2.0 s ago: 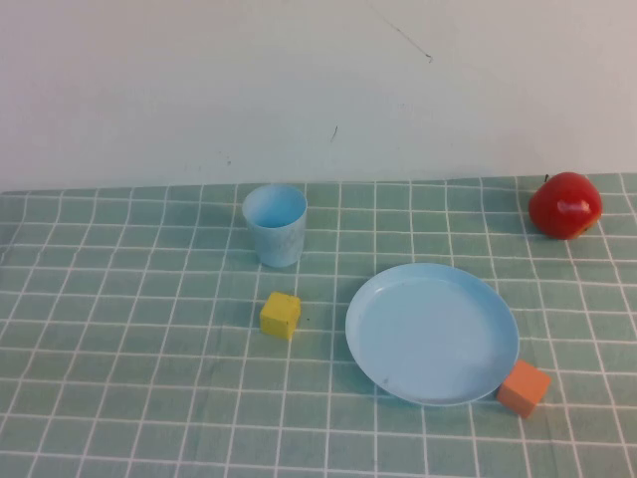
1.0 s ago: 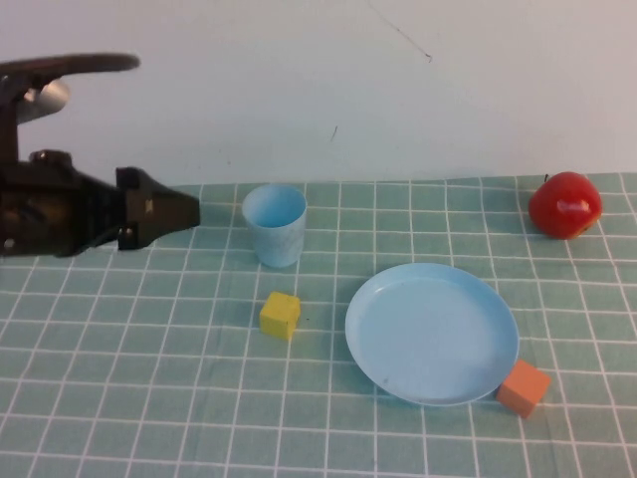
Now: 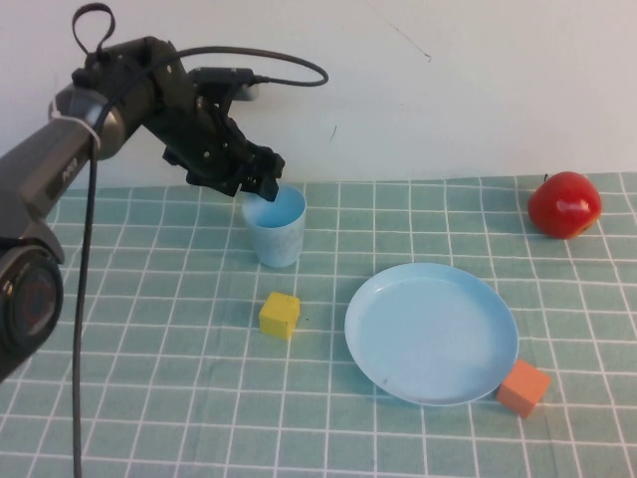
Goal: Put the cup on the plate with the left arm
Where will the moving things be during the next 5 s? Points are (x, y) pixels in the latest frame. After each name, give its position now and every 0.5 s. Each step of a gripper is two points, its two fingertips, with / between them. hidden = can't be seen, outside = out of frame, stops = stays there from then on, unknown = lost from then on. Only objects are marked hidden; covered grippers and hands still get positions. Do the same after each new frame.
light blue cup: (275, 225) (278, 217) (408, 245) (435, 291) (428, 317) (430, 318) (433, 314) (436, 310) stops
robot's left gripper: (237, 188)/(271, 193) (253, 221)/(255, 221) (381, 204)/(383, 205) (421, 261)/(423, 262) (401, 299)/(404, 300) (393, 299)/(421, 317) (409, 243)/(450, 267) (407, 108)/(451, 131) outside outside outside

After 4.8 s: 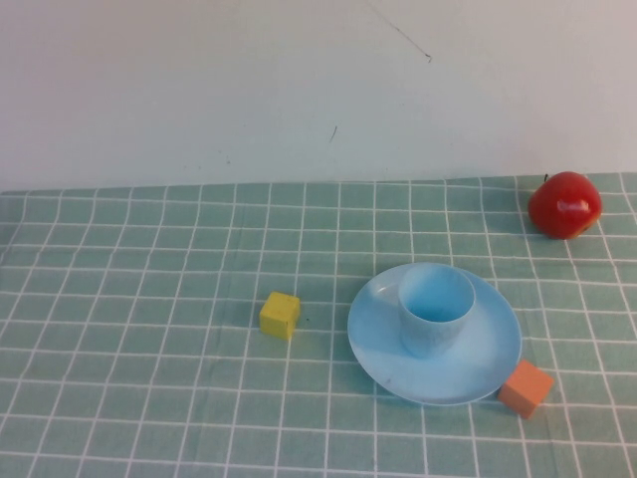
robot's left gripper: outside outside (33, 152)/(33, 152) outside outside outside outside outside outside stops

